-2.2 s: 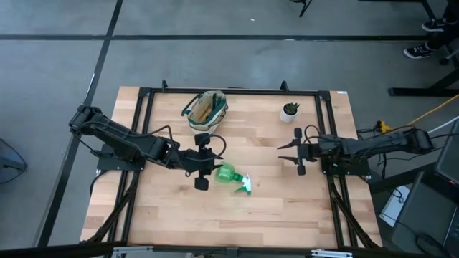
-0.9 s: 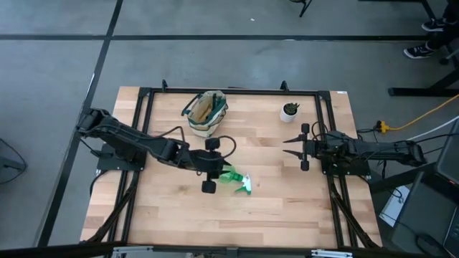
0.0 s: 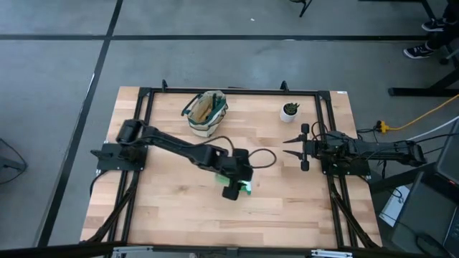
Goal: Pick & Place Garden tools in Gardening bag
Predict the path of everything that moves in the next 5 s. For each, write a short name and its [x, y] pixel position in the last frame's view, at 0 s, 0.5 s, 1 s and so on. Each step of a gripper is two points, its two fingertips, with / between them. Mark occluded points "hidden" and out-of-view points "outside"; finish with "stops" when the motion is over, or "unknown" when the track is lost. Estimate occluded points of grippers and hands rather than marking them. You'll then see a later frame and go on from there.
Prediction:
green spray bottle: [232, 177] [227, 176] [223, 173] [227, 167] [235, 158] [234, 139] [223, 108] [219, 94] [217, 95] [211, 104] [205, 111]
robot's left gripper: [248, 174]/[246, 184] [243, 174]/[240, 185] [235, 170]/[233, 177] [240, 170]/[239, 175] [250, 158]/[248, 164] [250, 136]/[249, 143] [231, 90]/[235, 96] [223, 81]/[227, 86] [224, 80]/[228, 84] [212, 90]/[217, 93] [207, 98]/[212, 102]

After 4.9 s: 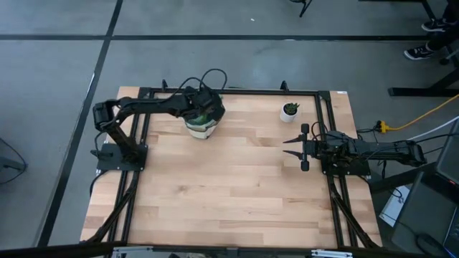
robot's left gripper: [207, 98]/[212, 101] [210, 100]/[215, 103] [209, 99]/[216, 104] [212, 95]/[219, 102] [218, 102]/[224, 111] [225, 123]/[227, 133] [210, 126]/[211, 135] [194, 122]/[195, 131] [186, 117]/[188, 126] [182, 118]/[184, 127] [180, 121]/[182, 130]

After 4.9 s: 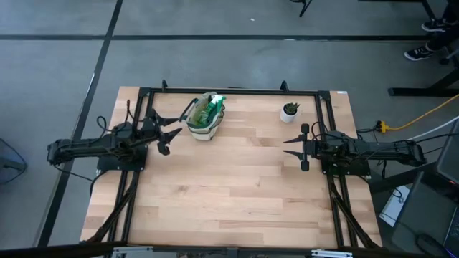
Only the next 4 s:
robot's left gripper: [180, 120]/[182, 128] [181, 124]/[184, 132] [182, 126]/[185, 135] stops

